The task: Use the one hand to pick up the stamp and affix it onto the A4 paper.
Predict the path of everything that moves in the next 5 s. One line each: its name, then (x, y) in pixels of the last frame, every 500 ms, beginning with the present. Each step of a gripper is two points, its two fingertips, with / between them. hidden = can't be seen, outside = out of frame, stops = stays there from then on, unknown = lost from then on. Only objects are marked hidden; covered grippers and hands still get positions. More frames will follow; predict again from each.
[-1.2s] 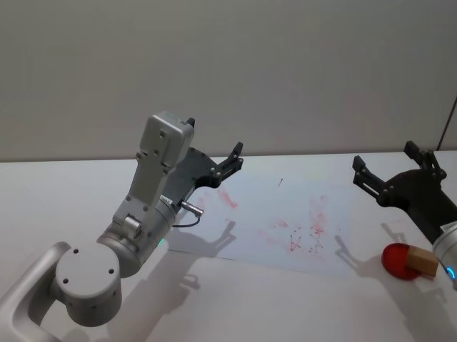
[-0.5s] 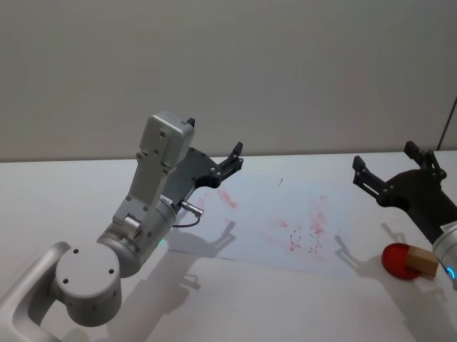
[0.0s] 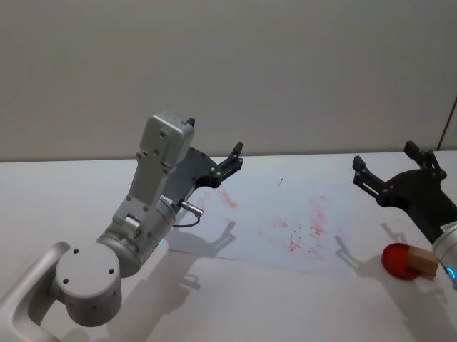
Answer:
wooden stamp: (422, 262) (422, 262) (422, 262) (422, 262) (422, 262) (422, 262) (422, 262) (420, 263) (418, 262) (392, 238) (359, 213)
robot's right gripper: (356, 163)/(405, 149) (373, 172)/(422, 158) (416, 212)/outside (424, 241)/outside (423, 262)/outside (408, 270)/(449, 248) (397, 270)/(434, 249) (402, 265)/(421, 254) (407, 262)/(416, 257) (394, 238)/(403, 233) (345, 211)/(354, 206)

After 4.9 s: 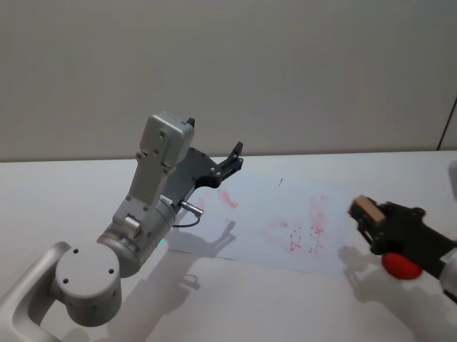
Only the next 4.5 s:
wooden stamp: (367, 213) (330, 216) (307, 226) (302, 232) (304, 228) (311, 188) (374, 187) (400, 217) (408, 233) (408, 244)
robot's right gripper: (354, 212)/(363, 207) (318, 215)/(326, 210) (295, 225)/(303, 219) (293, 234)/(301, 229) (296, 233)/(303, 228) (300, 187)/(308, 182) (362, 186)/(372, 183) (388, 216)/(397, 212) (398, 235)/(407, 230) (398, 243)/(407, 239)

